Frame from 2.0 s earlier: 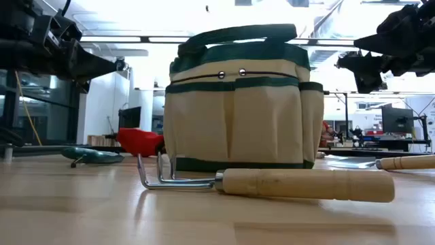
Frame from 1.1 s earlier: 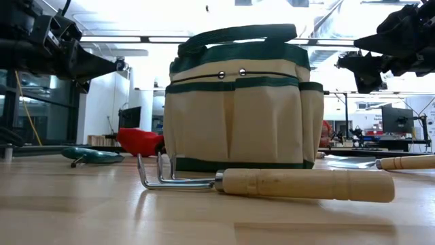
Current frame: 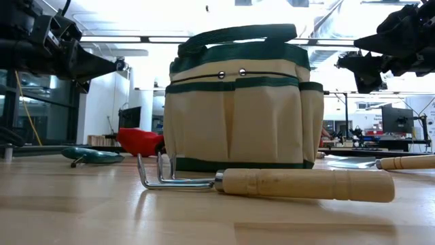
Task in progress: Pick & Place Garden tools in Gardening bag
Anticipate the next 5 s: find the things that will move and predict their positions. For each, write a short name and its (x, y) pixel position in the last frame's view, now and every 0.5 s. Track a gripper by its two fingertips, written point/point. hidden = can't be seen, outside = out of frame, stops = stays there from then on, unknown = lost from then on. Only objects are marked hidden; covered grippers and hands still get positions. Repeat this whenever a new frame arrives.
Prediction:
robot's right gripper: (354, 49)/(339, 64) (354, 49)/(339, 64) (351, 52)/(338, 63) (345, 53)/(334, 61) (354, 35)/(343, 61) (344, 36)/(339, 61) (337, 37)/(345, 60) (386, 56)/(411, 70) outside outside outside

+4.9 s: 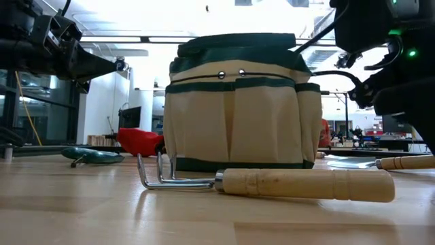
metal trowel with wooden handle: (387, 163) (387, 163) (387, 163) (387, 163) (387, 163) (389, 159) (395, 142) (400, 124) (378, 81) (341, 44) (304, 28)
robot's left gripper: (115, 71)/(115, 71) (115, 71)/(115, 71) (115, 71)/(115, 71) (115, 72)/(115, 72) (115, 72)/(115, 72) (115, 71)/(115, 71) (115, 71)/(115, 71) (115, 72)/(115, 72) (115, 71)/(115, 71) (116, 69)/(116, 69) (113, 31)/(113, 31)
robot's right gripper: outside outside outside outside outside outside outside outside (408, 62)/(415, 67) (360, 31)/(365, 38) (310, 7)/(313, 14)

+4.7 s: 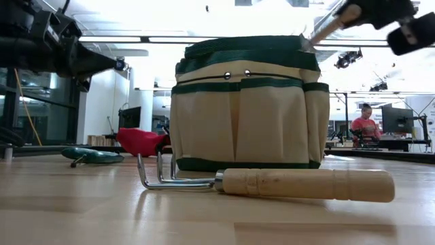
metal trowel with wooden handle: (324, 32) (291, 25) (257, 18) (245, 9) (243, 8) (243, 8) (242, 8) (233, 9) (213, 1) (211, 1) (207, 1)
robot's left gripper: (116, 58)/(116, 58) (117, 27)/(117, 26) outside outside outside/(233, 7) outside/(247, 14) (247, 5)/(246, 10) (236, 4)/(237, 8) outside outside outside
robot's right gripper: (335, 18)/(339, 25) (292, 1)/(294, 8) outside/(257, 7) outside outside outside outside outside outside outside outside

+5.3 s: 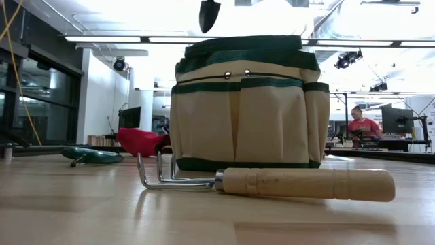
metal trowel with wooden handle: (211, 1) (210, 1) (207, 2) (207, 2) (207, 3) (207, 3) (206, 2) (206, 1) (230, 1) (245, 0) (243, 0)
robot's left gripper: outside (210, 1)/(215, 1) (207, 2)/(212, 2) (207, 3)/(211, 4) (209, 4)/(213, 5) (209, 4)/(212, 5) (208, 4)/(212, 5) (208, 4)/(214, 8) outside outside (131, 4)/(132, 1)

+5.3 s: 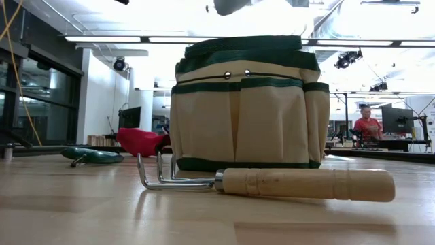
metal trowel with wooden handle: (241, 0) (240, 0) (257, 5) (267, 22) (282, 36) (292, 45) (285, 50) (283, 53) (284, 56) stops
beige and green gardening bag: (249, 105) (249, 105) (250, 105) (253, 108) (257, 109) (258, 111) (253, 112) (250, 113) stops
robot's left gripper: (129, 4)/outside (123, 12)/(122, 4) (123, 12)/(121, 4) (122, 15)/(120, 7) (122, 15)/(120, 7) (122, 15)/(120, 7) (121, 14)/(120, 6) stops
robot's right gripper: outside outside outside outside outside outside/(276, 1) (269, 4)/(270, 7) (264, 7)/(263, 11) (265, 11)/(264, 15) stops

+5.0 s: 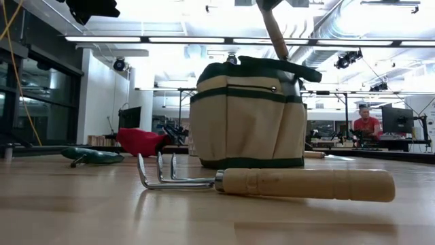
metal trowel with wooden handle: (283, 57) (282, 59) (281, 62) (276, 68) (267, 80) (253, 87) (231, 83) (231, 89) (225, 92) stops
beige and green gardening bag: (249, 114) (248, 115) (248, 115) (247, 116) (241, 117) (234, 117) (227, 116) (227, 116) (226, 119) stops
robot's left gripper: (120, 13)/(118, 4) (119, 12)/(116, 3) (119, 11)/(115, 1) (118, 10)/(114, 0) (118, 10)/outside (119, 8)/outside stops
robot's right gripper: (267, 13)/(265, 15) (266, 14)/(264, 16) (266, 24)/(264, 26) (262, 27)/(260, 28) (250, 41)/(248, 42) (238, 57)/(238, 58) (221, 48)/(223, 50) (219, 61)/(221, 63) (213, 53)/(215, 55) (216, 51)/(218, 53) (216, 40)/(223, 47)

